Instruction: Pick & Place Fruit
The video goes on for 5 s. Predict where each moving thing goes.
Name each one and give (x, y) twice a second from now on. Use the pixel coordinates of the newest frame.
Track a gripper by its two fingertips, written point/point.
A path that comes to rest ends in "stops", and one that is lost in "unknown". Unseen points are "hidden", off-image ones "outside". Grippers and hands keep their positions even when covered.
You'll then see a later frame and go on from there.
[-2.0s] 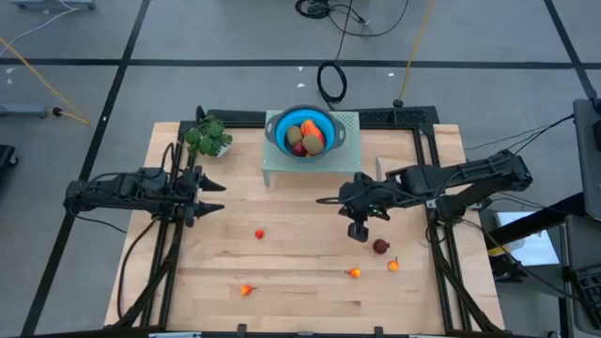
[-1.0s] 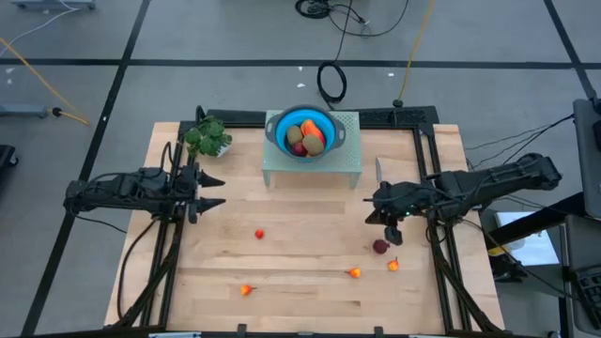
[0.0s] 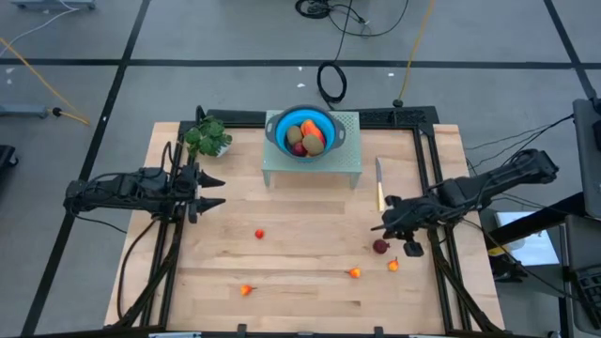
robot's right gripper: (384, 239)/(384, 238) (383, 244)/(381, 238) (387, 252)/(382, 238) (386, 252)/(383, 238) (386, 252)/(383, 238) stops

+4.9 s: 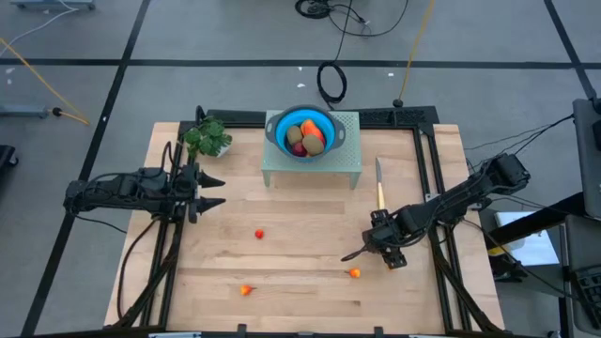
dark red round fruit: hidden hidden hidden (372, 241) (359, 238) (338, 217) (334, 206) (334, 176) (334, 160) stops
robot's right gripper: (383, 255)/(377, 236) (382, 253)/(377, 238) (381, 252)/(377, 240) (376, 248)/(372, 236) (361, 249)/(356, 235) (337, 226)/(334, 211) (332, 213)/(331, 198) (330, 179)/(332, 169) (332, 158)/(332, 158) (332, 158)/(332, 158) (330, 163)/(333, 154)

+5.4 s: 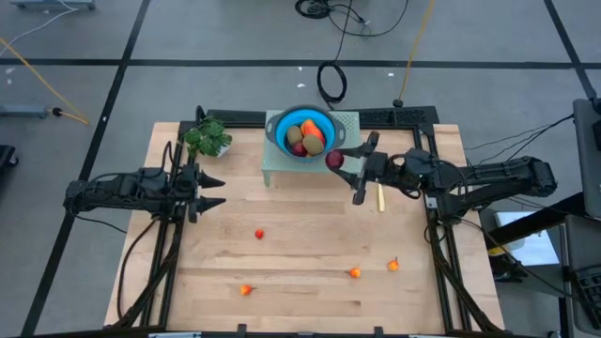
dark red round fruit: (334, 160) (329, 146) (323, 131) stops
robot's right gripper: (330, 166)/(334, 151) (331, 150)/(337, 135) (320, 133)/(326, 119) (315, 128)/(320, 117) (313, 132)/(318, 121) (316, 132)/(321, 122) stops

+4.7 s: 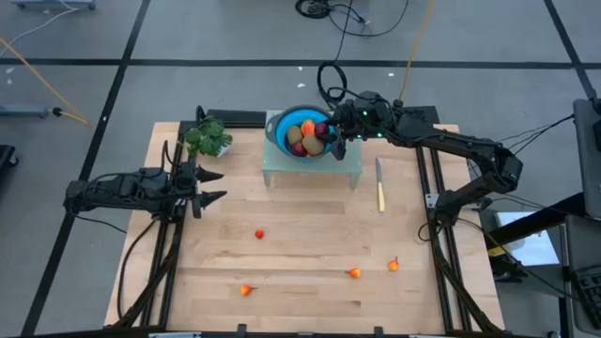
robot's right gripper: (317, 136)/(322, 124) (317, 135)/(321, 123) (317, 132)/(323, 120) (315, 137)/(322, 123) (315, 132)/(322, 114) (323, 148)/(327, 128) (327, 175)/(327, 162) (327, 188)/(327, 187) (338, 195)/(338, 195) (362, 200)/(362, 199) (371, 197)/(371, 197)

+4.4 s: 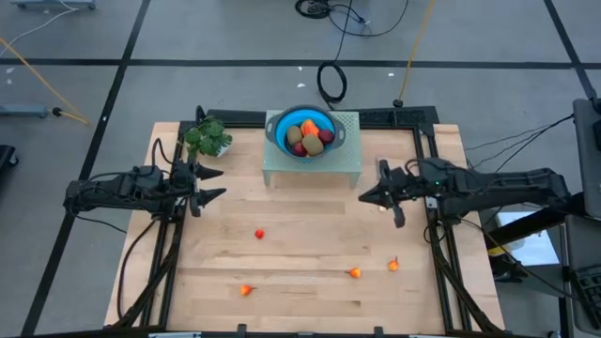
robot's left gripper: (225, 173)/(227, 189) (224, 173)/(226, 188) (228, 170)/(230, 186) (241, 181)/(243, 198) (249, 208)/(250, 226) (255, 225)/(259, 241) (257, 224)/(262, 240) stops
robot's right gripper: (358, 198)/(358, 198) (369, 197)/(369, 197) (376, 198)/(376, 198) stops

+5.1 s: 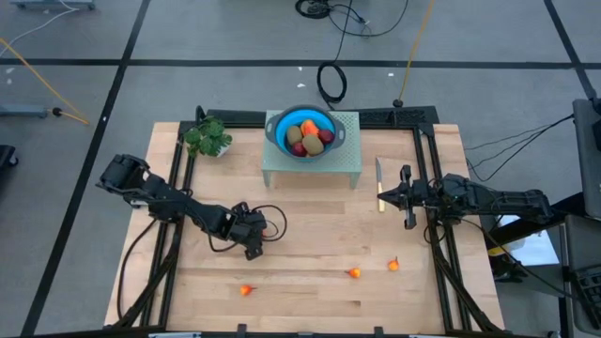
small red-orange fruit: (259, 234) hidden hidden hidden hidden (293, 208) (302, 209) (312, 209) (321, 209) (318, 200) (316, 190)
robot's left gripper: (259, 224)/(264, 240) (260, 225)/(264, 241) (261, 231)/(263, 238) (264, 233)/(265, 238) (279, 220)/(279, 225) (296, 202)/(296, 207) (316, 193)/(318, 199) (320, 193)/(323, 196) (324, 205)/(326, 204) (325, 205)/(326, 205) (320, 187)/(322, 191)

